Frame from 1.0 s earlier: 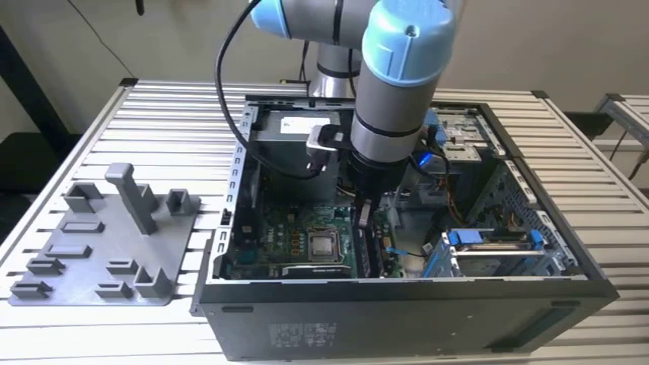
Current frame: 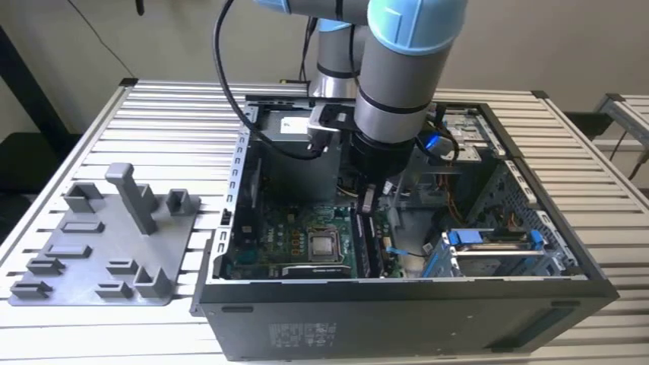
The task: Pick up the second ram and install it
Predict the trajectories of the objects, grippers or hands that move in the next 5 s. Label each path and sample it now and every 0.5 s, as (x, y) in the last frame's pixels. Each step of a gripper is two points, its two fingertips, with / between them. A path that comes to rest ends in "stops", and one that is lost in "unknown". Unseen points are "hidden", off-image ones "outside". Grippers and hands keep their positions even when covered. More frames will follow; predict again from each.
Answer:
gripper: (365, 211)/(365, 211) (365, 212)/(365, 212) (366, 223)/(366, 223) (367, 236)/(367, 236) (366, 243)/(366, 243) (366, 246)/(366, 247) (366, 249)/(366, 250) (367, 243)/(367, 243) (370, 234)/(370, 234) (371, 229)/(371, 229) (371, 228)/(371, 229)

